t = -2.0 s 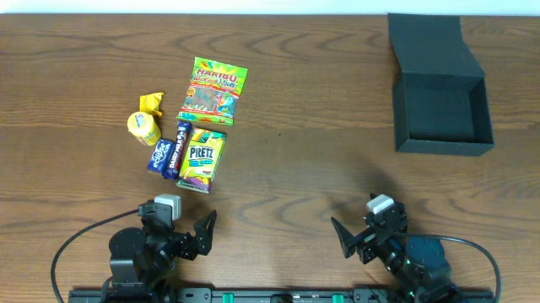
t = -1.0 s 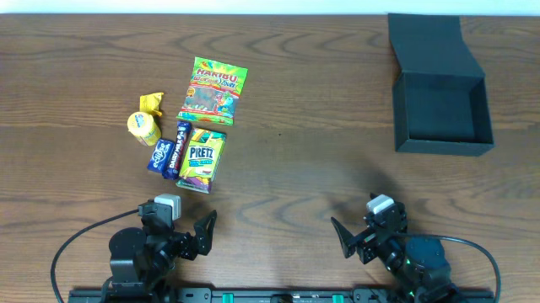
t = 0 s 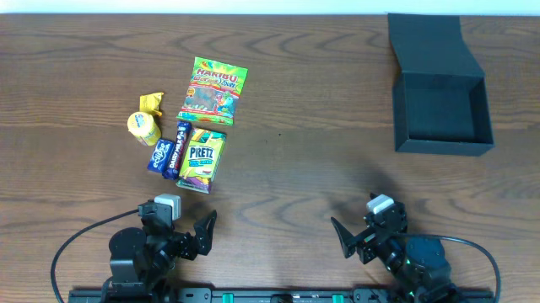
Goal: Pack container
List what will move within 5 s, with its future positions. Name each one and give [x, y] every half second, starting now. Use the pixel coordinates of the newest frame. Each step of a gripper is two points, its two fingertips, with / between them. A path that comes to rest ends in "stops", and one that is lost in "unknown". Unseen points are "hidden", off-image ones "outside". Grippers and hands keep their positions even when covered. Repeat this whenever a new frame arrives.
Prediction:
black box with open lid: [439, 86] [439, 86] [439, 86] [439, 86] [439, 86] [439, 86] [435, 89] [398, 89] [361, 90] [330, 90] [311, 90]
right gripper: [332, 218]/[372, 194] [327, 206]/[364, 182] [338, 190]/[371, 173] [366, 136]/[407, 127] [385, 110]/[424, 112] [385, 121]/[413, 123] [382, 125]/[397, 126] [349, 131]/[363, 129] [315, 136]/[329, 133] [288, 141]/[301, 136] [270, 140]/[283, 134]

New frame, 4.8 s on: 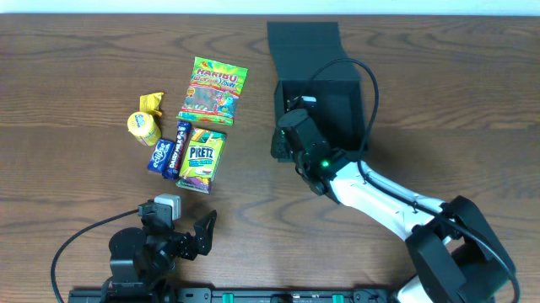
black box with open lid: [316, 90] [302, 89] [296, 88] stops
left gripper: [152, 202]/[215, 210] [152, 202]/[215, 210] [152, 202]/[215, 210] [152, 202]/[215, 210] [152, 202]/[215, 210] [152, 202]/[215, 210] [152, 202]/[215, 210] [150, 201]/[214, 209] [146, 198]/[210, 203] [134, 171]/[204, 175] [129, 117]/[203, 122]
right gripper: [277, 143]/[289, 137] [260, 135]/[274, 130] [255, 128]/[279, 119] [304, 121]/[331, 115] [333, 123]/[353, 120] [327, 129]/[342, 127] [318, 122]/[342, 120] [317, 110]/[356, 108] [330, 120]/[372, 120] [360, 156]/[413, 153] [392, 202]/[453, 196]

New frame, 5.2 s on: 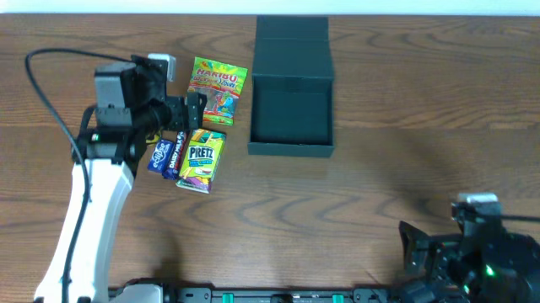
green Haribo candy bag: [213, 91] [213, 91] [213, 91] [213, 91] [213, 91] [213, 91] [215, 93] [215, 88] [215, 80] [215, 72] [252, 81]
left gripper: [128, 91]/[204, 96] [146, 94]/[215, 100] [165, 97]/[225, 104] [177, 100]/[229, 107] [179, 102]/[223, 109] [184, 101]/[220, 106] [192, 95]/[222, 99] [197, 89]/[221, 92] [199, 82]/[219, 85] [201, 75]/[216, 78] [243, 84]/[257, 89]

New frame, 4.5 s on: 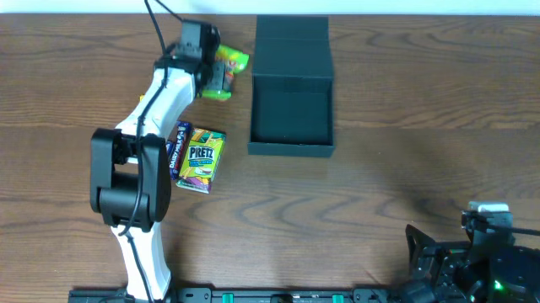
green Haribo candy bag: [215, 72] [252, 81] [289, 91] [285, 115] stops
left gripper: [201, 75]/[216, 78] [243, 84]/[257, 89] [285, 93]/[299, 100] [272, 86]/[303, 103] [267, 86]/[307, 105] [275, 103]/[310, 121] [274, 110]/[306, 130] [272, 113]/[304, 132] [271, 114]/[301, 132] [255, 88]/[289, 105] [199, 81]/[236, 93]

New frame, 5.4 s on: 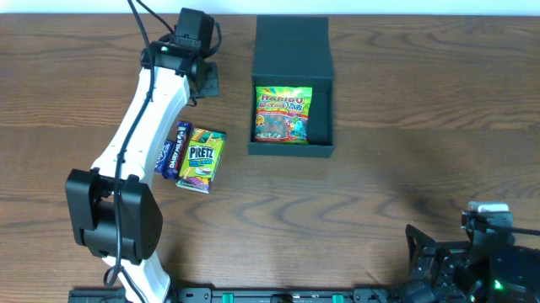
small yellow gum bottle: hidden hidden hidden hidden hidden hidden hidden [145, 117] [151, 97] [175, 81] [220, 74]
left gripper: [173, 81]/[213, 89] [162, 96]/[202, 106] [147, 130]/[189, 138] [137, 146]/[180, 149] [131, 141]/[174, 140] [129, 137]/[169, 133] [132, 133]/[162, 127] [134, 122]/[159, 116] [138, 102]/[166, 99] [161, 85]/[189, 87] [205, 76]/[233, 82]

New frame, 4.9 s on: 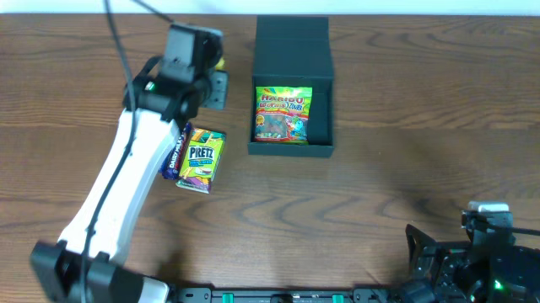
small yellow gum bottle: [213, 71] [251, 88] [289, 106] [315, 123] [320, 126] stops
left gripper: [197, 73]/[225, 79] [236, 88]/[263, 93] [275, 103]/[301, 107] [302, 119]/[327, 123] [302, 121]/[333, 126] [300, 117]/[335, 122] [285, 91]/[322, 98] [204, 67]/[242, 73] [118, 73]/[157, 66] [125, 92]/[163, 85] [132, 108]/[165, 101]

